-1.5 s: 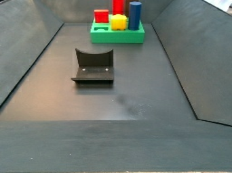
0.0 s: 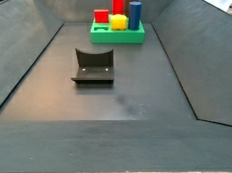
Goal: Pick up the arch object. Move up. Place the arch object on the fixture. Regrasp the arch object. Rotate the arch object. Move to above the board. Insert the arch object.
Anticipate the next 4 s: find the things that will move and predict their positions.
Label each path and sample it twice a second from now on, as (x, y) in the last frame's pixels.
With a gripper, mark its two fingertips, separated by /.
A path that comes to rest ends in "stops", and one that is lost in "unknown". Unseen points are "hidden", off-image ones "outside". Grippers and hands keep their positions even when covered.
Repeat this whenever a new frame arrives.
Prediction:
green arch block: hidden hidden (109, 1) (104, 6) (99, 10) (98, 13) (99, 16) (101, 18) (100, 25)
gripper: outside outside outside (98, 3)/(107, 2) (95, 8)/(103, 8) (93, 12)/(102, 12) (95, 14)/(104, 14) (96, 17)/(105, 17) (96, 23)/(104, 23)

